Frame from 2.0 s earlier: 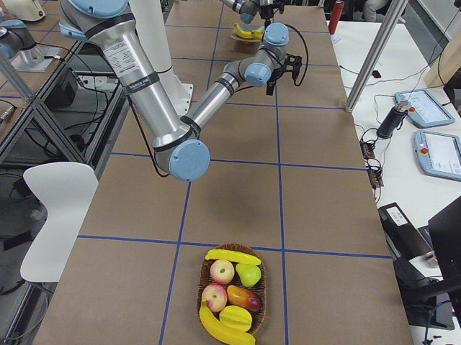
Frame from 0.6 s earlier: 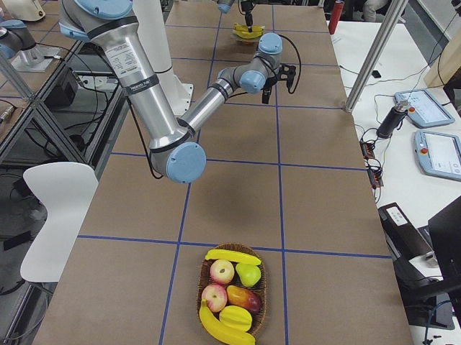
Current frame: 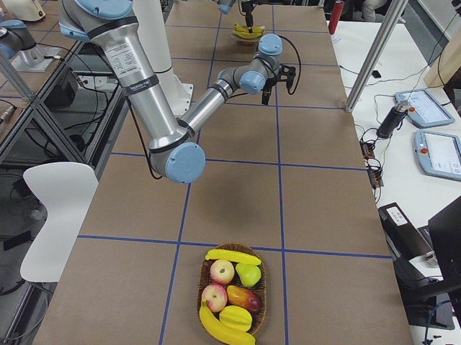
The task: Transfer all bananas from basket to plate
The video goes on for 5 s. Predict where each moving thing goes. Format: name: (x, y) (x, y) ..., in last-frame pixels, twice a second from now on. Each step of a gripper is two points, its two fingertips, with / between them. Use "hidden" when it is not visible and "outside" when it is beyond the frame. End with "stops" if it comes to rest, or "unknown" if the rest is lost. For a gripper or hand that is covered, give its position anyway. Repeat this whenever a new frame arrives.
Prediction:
robot's left gripper: (252, 32)/(251, 33) (252, 34)/(251, 34) (252, 33)/(250, 34) (252, 32)/(249, 34) (262, 29)/(260, 30) (278, 22)/(276, 25) (292, 16)/(288, 22) (298, 14)/(294, 21) (295, 22)/(291, 29) (292, 26)/(288, 33) (292, 28)/(287, 35)
robot's right gripper: (269, 87)/(266, 104) (269, 88)/(265, 104) (269, 88)/(265, 105) (269, 88)/(266, 105) (273, 97)/(270, 114) (274, 119)/(274, 136) (273, 143)/(275, 161) (269, 176)/(273, 196) (266, 219)/(267, 243) (271, 265)/(266, 290) (279, 300)/(270, 326)

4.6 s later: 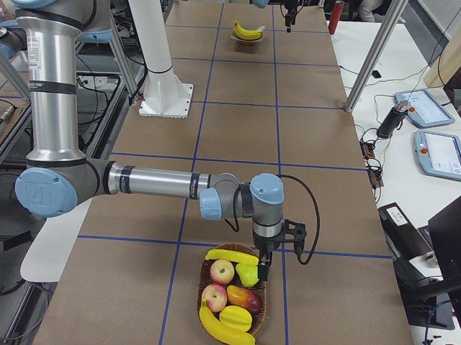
robot's left gripper: (292, 26)/(288, 33) (291, 29)/(287, 36) (291, 31)/(286, 38) (289, 33)/(285, 40) stops
robot's right gripper: (273, 274)/(267, 299) (278, 308)/(269, 333) (270, 320)/outside (267, 325)/outside (260, 326)/outside (255, 326)/outside (253, 330)/outside (250, 332)/outside (249, 334)/outside (247, 338)/outside (250, 337)/outside

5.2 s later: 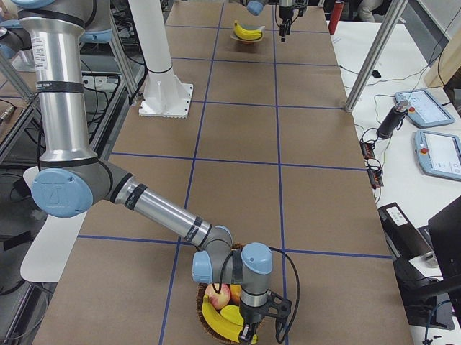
large yellow banana: (224, 324) (227, 315) (240, 293) (275, 240) (283, 189) (274, 139) (265, 93) (262, 81) (258, 70) (255, 61) (255, 59)
robot's left gripper: (288, 35)/(283, 42) (288, 35)/(283, 42) (287, 35)/(283, 42) (287, 36)/(282, 43) (286, 39)/(282, 45) (287, 40)/(286, 45) (282, 44)/(284, 45) (274, 45)/(276, 43) (264, 47)/(265, 42) (257, 51)/(258, 45) (251, 55)/(252, 50)
robot's right gripper: (254, 334)/(250, 344) (257, 325)/(253, 336) (264, 308)/(261, 320) (306, 251)/(304, 262) (321, 172)/(318, 179) (301, 122)/(297, 128) (283, 95)/(280, 101) (276, 75)/(273, 81) (271, 65)/(269, 72) (270, 61)/(268, 68) (271, 59)/(269, 66)

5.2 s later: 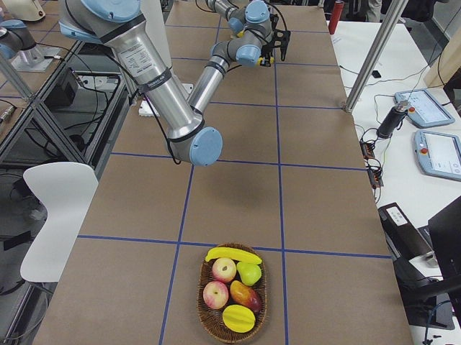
large yellow banana: (255, 59) (255, 59) (255, 60) (255, 60) (255, 60) (253, 54) (251, 47) (249, 40) (250, 32) (250, 23) (250, 20)
robot's left gripper: (249, 57)/(249, 52) (246, 60)/(246, 55) (245, 62)/(246, 58) (244, 64)/(244, 61) (244, 65)/(244, 63) (244, 66)/(245, 64) (246, 66)/(248, 65) (248, 46)/(251, 45) (249, 26)/(251, 25) (244, 22)/(245, 21) (245, 22)/(245, 22)
robot's right gripper: (270, 59)/(269, 66) (271, 59)/(269, 66) (270, 59)/(268, 66) (270, 59)/(268, 66) (270, 58)/(268, 68) (272, 53)/(268, 71) (282, 54)/(276, 72) (291, 66)/(284, 83) (296, 85)/(290, 103) (297, 108)/(294, 125) (298, 119)/(296, 136)

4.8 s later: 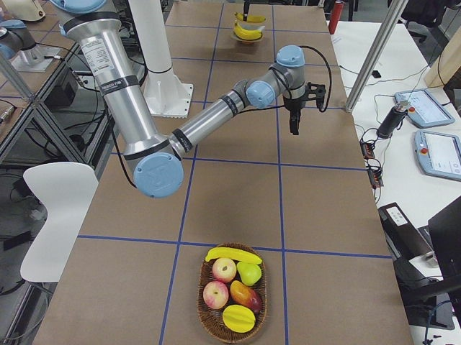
large yellow banana: (250, 19) (250, 21) (250, 24) (250, 25) stops
robot's left gripper: (245, 21)/(245, 21) (246, 22)/(246, 22) (246, 22)/(246, 23) (247, 22)/(246, 23) (248, 22)/(248, 22) (249, 20)/(249, 21) (256, 19)/(255, 20) (272, 17)/(271, 18) (280, 16)/(280, 17) stops
robot's right gripper: (298, 117)/(296, 134) (298, 120)/(297, 137) (298, 120)/(297, 137) (298, 120)/(297, 137) (298, 120)/(297, 137) (299, 120)/(297, 137) (303, 130)/(303, 148) (291, 169)/(294, 189) (257, 204)/(259, 229) (253, 234)/(257, 260) (255, 234)/(259, 260)

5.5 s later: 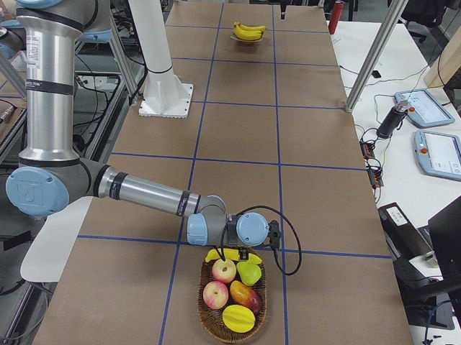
robot's right gripper: (242, 226)/(242, 251) (227, 225)/(224, 249) (218, 230)/(215, 254) (217, 230)/(215, 255) (218, 230)/(215, 254) (217, 231)/(215, 255) (218, 230)/(216, 255) (220, 229)/(219, 254) (219, 234)/(218, 259) (214, 239)/(214, 265) (213, 242)/(212, 268)

